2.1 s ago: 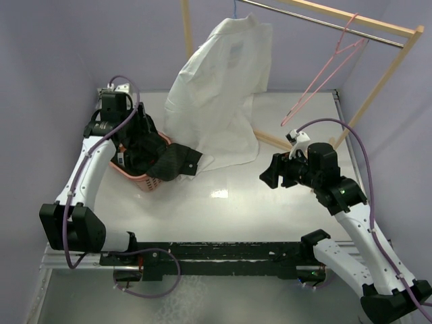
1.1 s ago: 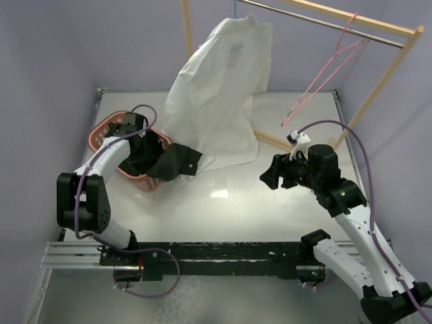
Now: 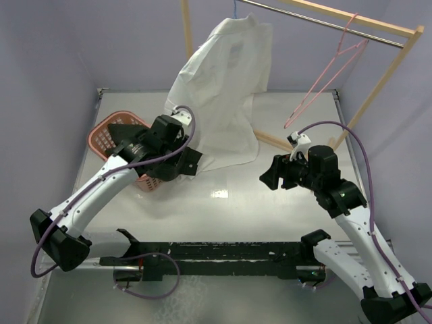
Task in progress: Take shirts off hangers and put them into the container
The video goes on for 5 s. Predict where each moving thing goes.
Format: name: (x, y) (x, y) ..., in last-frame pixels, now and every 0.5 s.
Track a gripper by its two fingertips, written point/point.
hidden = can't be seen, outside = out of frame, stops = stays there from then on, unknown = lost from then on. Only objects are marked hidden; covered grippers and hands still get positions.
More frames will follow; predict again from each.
black shirt: (151, 153) (150, 152) (149, 152) (144, 149) (140, 146) (136, 143) stops
robot's left gripper: (165, 148)/(176, 154) (170, 156)/(181, 163) (167, 157)/(171, 160) (168, 156)/(168, 156) (148, 126)/(148, 126) (113, 113)/(113, 113) (125, 148)/(145, 149) (122, 151)/(145, 149) (123, 141)/(146, 139) (128, 141)/(150, 140) (128, 141)/(150, 141)
robot's right gripper: (261, 176)/(276, 172) (261, 177)/(275, 173) (261, 177)/(275, 174) (261, 177)/(275, 174) (261, 177)/(275, 174) (261, 177)/(275, 174) (258, 178)/(271, 174) (257, 178)/(270, 175) (243, 184)/(255, 180) (223, 185)/(235, 180) (189, 157)/(204, 149)

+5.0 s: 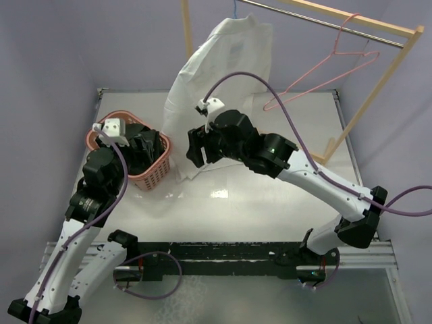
white shirt: (219, 99) (219, 99) (219, 100) (221, 106) (223, 111) (224, 111) (224, 111) (225, 108) (229, 103) (232, 103) (233, 123)
blue hanger: (233, 44) (233, 44) (233, 43) (235, 41) (233, 43) (233, 43) (233, 43) (234, 41) (236, 37) (237, 38) (226, 73)
robot's left gripper: (128, 141)/(150, 141) (132, 141)/(153, 141) (132, 141)/(153, 142) (133, 142)/(155, 142) (136, 142)/(157, 143) (137, 142)/(158, 143) (138, 142)/(159, 144) stops
robot's right gripper: (188, 153)/(205, 144) (177, 86)/(204, 80) (179, 72)/(201, 72) (225, 69)/(246, 71) (245, 59)/(263, 59) (233, 69)/(248, 68) (244, 67)/(244, 67) (249, 61)/(249, 61) (254, 52)/(254, 52) (256, 58)/(256, 58) (257, 78)/(257, 78)

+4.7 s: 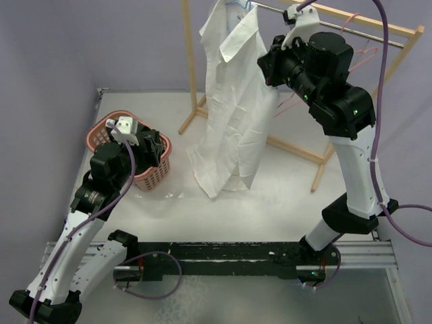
white shirt: (234, 104) (232, 140) (236, 163) (229, 169) (226, 172) (226, 173) (227, 174) (227, 174) (226, 174) (225, 175) (220, 172)
blue hanger: (238, 40) (216, 102) (223, 131) (215, 148) (211, 155) (208, 157) (206, 158) (204, 158) (203, 158) (203, 158) (198, 151)
robot's left gripper: (141, 143)/(161, 145) (138, 142)/(160, 145) (138, 140)/(159, 146) (143, 140)/(163, 151) (155, 141)/(172, 152) (158, 141)/(175, 153) (172, 138)/(185, 149) (182, 141)/(182, 141) (172, 132)/(184, 146) (188, 137)/(197, 150) (187, 146)/(187, 146)
robot's right gripper: (261, 58)/(261, 58) (243, 115)/(243, 115) (256, 152)/(256, 152) (250, 170)/(250, 170) (245, 178)/(245, 178) (240, 184)/(240, 184) (237, 184)/(237, 184) (236, 184)/(236, 184) stops

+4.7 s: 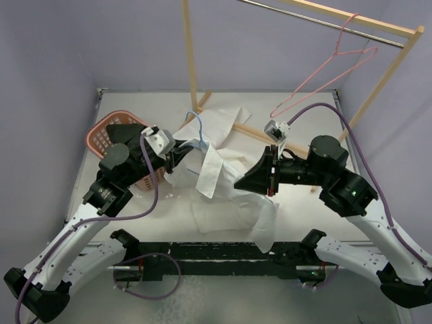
white shirt: (224, 175) (216, 169) (209, 164) (210, 165) (210, 162) (208, 158) (209, 156) (208, 155) (208, 159) (213, 172) (220, 174)
blue hanger: (203, 159) (195, 144) (187, 130) (185, 128) (186, 122) (184, 119) (181, 119) (178, 121) (180, 130) (185, 147) (184, 151)
robot's left gripper: (190, 142)/(192, 144) (175, 139)/(175, 139) (154, 122)/(154, 122) (148, 127)/(149, 128) (156, 124)/(156, 124) (153, 121)/(153, 121) (149, 122)/(149, 122) (150, 123)/(150, 123) (146, 132)/(146, 132) (154, 149)/(154, 149) (160, 149)/(160, 149)
robot's right gripper: (235, 184)/(235, 184) (239, 170)/(245, 163) (242, 142)/(255, 134) (260, 138)/(273, 129) (238, 150)/(247, 140) (197, 163)/(207, 152) (192, 152)/(205, 141) (183, 149)/(197, 141) (216, 135)/(216, 135) (268, 124)/(268, 124) (275, 116)/(275, 116)

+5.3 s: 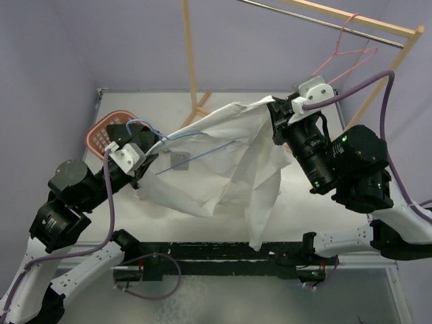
white shirt: (223, 165) (221, 172) (219, 181) (218, 189) (229, 182) (232, 177) (217, 190) (210, 195) (209, 196) (211, 196) (214, 196)
blue hanger: (182, 148) (183, 150) (183, 155) (187, 165) (190, 162) (193, 165) (186, 175) (183, 174) (182, 173) (183, 174) (186, 177)
robot's left gripper: (157, 151)/(157, 151) (160, 151)/(160, 152) (153, 152)/(153, 152) (158, 167)/(158, 167) (159, 166)/(159, 166) (162, 172)/(162, 172) (156, 185)/(156, 185) (152, 183)/(152, 183) stops
robot's right gripper: (272, 93)/(272, 93) (271, 94)/(271, 94) (282, 140)/(282, 140) (291, 136)/(291, 136) (297, 107)/(297, 107) (292, 99)/(292, 99) (286, 121)/(288, 120) (264, 165)/(279, 151) (246, 184)/(257, 171) (243, 170)/(254, 161) (269, 155)/(269, 155)

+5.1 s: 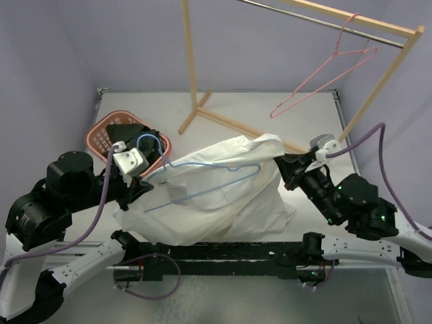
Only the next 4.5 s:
white shirt: (214, 196) (216, 198) (201, 208) (201, 209) (202, 210) (202, 211) (202, 211) (202, 211) (203, 211) (205, 207)
blue hanger: (186, 177) (189, 181) (193, 182) (194, 187) (195, 193) (195, 197) (195, 197) (195, 196) (196, 195) (211, 177)
robot's left gripper: (154, 184)/(154, 184) (154, 188)/(154, 188) (160, 185)/(161, 185) (164, 184)/(164, 184) (162, 194)/(162, 194) (160, 197)/(160, 197) (161, 197)/(161, 197) (161, 197)/(161, 197) (160, 196)/(160, 196) (178, 169)/(178, 169)
robot's right gripper: (273, 151)/(273, 151) (266, 152)/(273, 147) (262, 175)/(267, 165) (220, 189)/(224, 177) (229, 183)/(235, 167) (225, 189)/(230, 173) (228, 179)/(234, 163) (227, 191)/(230, 176) (224, 194)/(225, 191) (234, 178)/(234, 178)

